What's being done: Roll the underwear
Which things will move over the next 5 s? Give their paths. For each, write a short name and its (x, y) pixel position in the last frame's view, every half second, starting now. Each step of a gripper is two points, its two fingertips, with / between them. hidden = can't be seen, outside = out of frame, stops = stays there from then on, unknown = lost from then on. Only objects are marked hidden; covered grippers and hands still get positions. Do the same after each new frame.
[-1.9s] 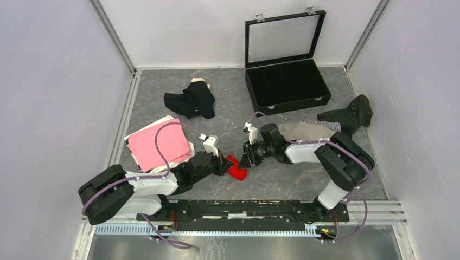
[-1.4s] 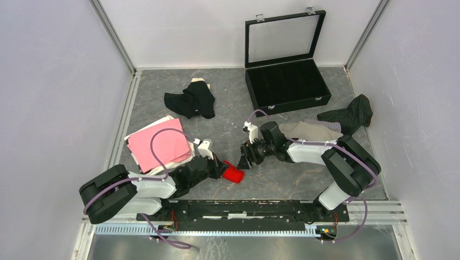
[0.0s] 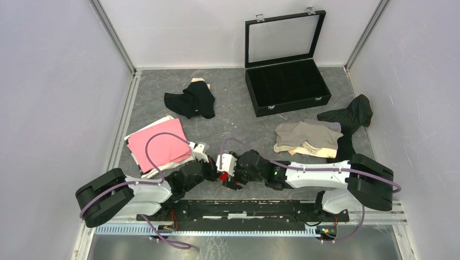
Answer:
red underwear: (227, 174) (225, 171) (224, 170) (228, 167) (231, 163) (234, 158) (236, 147) (238, 137) (236, 142) (235, 147) (234, 148)
robot's left gripper: (226, 167)/(226, 167) (226, 166)/(226, 166) (226, 166)/(226, 166) (225, 163)/(225, 163) (217, 147)/(221, 147) (222, 152)/(231, 155) (227, 151)/(238, 147) (230, 145)/(237, 137) stops
robot's right gripper: (226, 182)/(230, 164) (228, 182)/(230, 165) (230, 181)/(232, 166) (233, 174)/(233, 172) (243, 171)/(244, 168) (244, 165)/(246, 163) (246, 150)/(248, 148) (245, 149)/(248, 147) (243, 152)/(246, 150) (240, 156)/(242, 153) (237, 159)/(239, 156)

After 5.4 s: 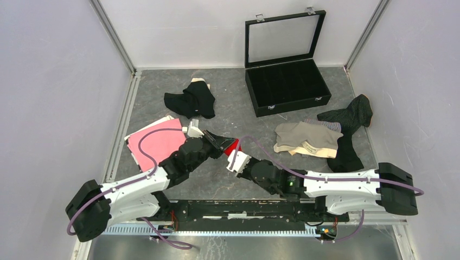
red underwear: (233, 149) (234, 157) (230, 166) (227, 174) (226, 178) (229, 172) (247, 141) (265, 99) (264, 81) (260, 69) (257, 70)
robot's left gripper: (234, 141)/(235, 140) (230, 142)/(231, 142) (230, 157)/(230, 159) (232, 174)/(231, 177) (233, 181)/(232, 184) (238, 162)/(231, 192) (229, 138)/(236, 159) (209, 130)/(228, 133) (206, 137)/(225, 138) (209, 137)/(228, 137) (210, 136)/(228, 137)
robot's right gripper: (236, 160)/(238, 157) (235, 163)/(248, 142) (237, 171)/(244, 146) (232, 190)/(229, 162) (227, 185)/(225, 175) (229, 177)/(229, 174) (249, 144)/(250, 141) (271, 92)/(274, 91) (271, 66)/(273, 65) (260, 73)/(262, 71) (256, 73)/(258, 71)

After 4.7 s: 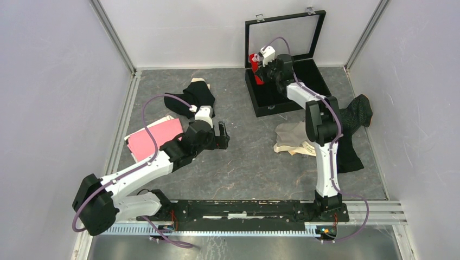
red underwear: (257, 69) (257, 71) (260, 73) (258, 82) (257, 82) (256, 82) (256, 82) (258, 84) stops
robot's left gripper: (209, 137)/(228, 137) (210, 137)/(229, 137) (210, 136)/(229, 137) (212, 137)/(230, 138) (212, 137)/(231, 138) (213, 137)/(232, 138) (214, 137)/(232, 138) (214, 138)/(233, 139) (214, 138)/(232, 139) (213, 138)/(231, 139) (201, 133)/(220, 132)
robot's right gripper: (257, 72)/(259, 70) (257, 74)/(259, 73) (260, 76)/(262, 74) (259, 86)/(261, 84) (258, 87)/(259, 86) (257, 86)/(259, 85) (257, 88)/(259, 87) (257, 90)/(261, 88) (260, 90)/(266, 88) (267, 84)/(277, 81) (277, 96)/(290, 95)

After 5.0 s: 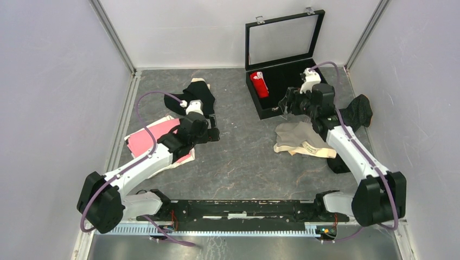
black underwear with beige waistband: (200, 98) (200, 98) (200, 98) (200, 98) (201, 98) (203, 98) (214, 109) (239, 156) (240, 159) stops
robot's left gripper: (199, 133)/(218, 131) (210, 134)/(228, 134) (258, 141)/(274, 146) (252, 133)/(269, 138) (195, 105)/(212, 99) (202, 107)/(206, 105) (219, 111)/(219, 111) (226, 169)/(236, 173) (216, 139)/(232, 139) (232, 129)/(244, 131) (241, 135)/(244, 136)
robot's right gripper: (281, 103)/(294, 101) (296, 131)/(312, 132) (303, 133)/(322, 135) (300, 135)/(318, 135) (296, 139)/(313, 139) (295, 141)/(312, 140) (295, 140)/(312, 139) (290, 141)/(307, 139) (281, 145)/(295, 141) stops

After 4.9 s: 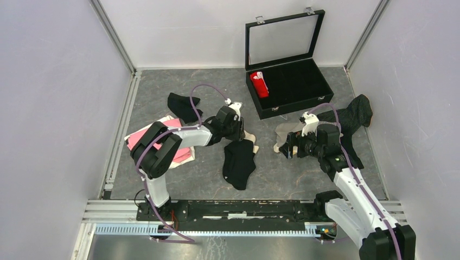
black underwear with beige waistband: (240, 160) (241, 156) (231, 131) (234, 135) (234, 158) (230, 170) (229, 172) (231, 171) (237, 171) (242, 170) (247, 169)
robot's left gripper: (239, 134)/(245, 136) (243, 128)/(243, 128) (231, 111)/(231, 111) (236, 112)/(236, 112) (222, 121)/(222, 121) (211, 143)/(211, 143) (210, 142)/(210, 142) (210, 142)/(210, 142) (210, 142)/(210, 142) (218, 143)/(218, 143) (215, 142)/(225, 143)
robot's right gripper: (280, 148)/(294, 143) (280, 148)/(294, 143) (279, 149)/(293, 144) (275, 151)/(288, 145) (278, 147)/(293, 142) (268, 152)/(281, 147) (259, 159)/(272, 156) (257, 159)/(266, 158) (263, 157)/(263, 157) (274, 154)/(274, 154) (281, 151)/(281, 151)

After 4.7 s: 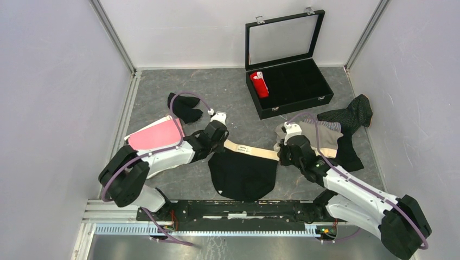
robot's left gripper: (221, 143)/(222, 143) (218, 138)/(230, 140) (253, 166)/(264, 176) (267, 177)/(278, 188) (273, 180)/(280, 188) (275, 184)/(275, 184) (269, 183)/(269, 183) (257, 175)/(257, 175) (239, 161)/(239, 161) (228, 159)/(228, 159) (224, 159)/(224, 159)
robot's right gripper: (279, 153)/(279, 153) (279, 151)/(279, 151) (274, 146)/(274, 146) (275, 147)/(275, 147) (276, 147)/(276, 147) (280, 149)/(280, 149) (283, 149)/(283, 149) (272, 146)/(272, 146) (262, 138)/(262, 138) (257, 137)/(257, 137) (251, 137)/(253, 136)

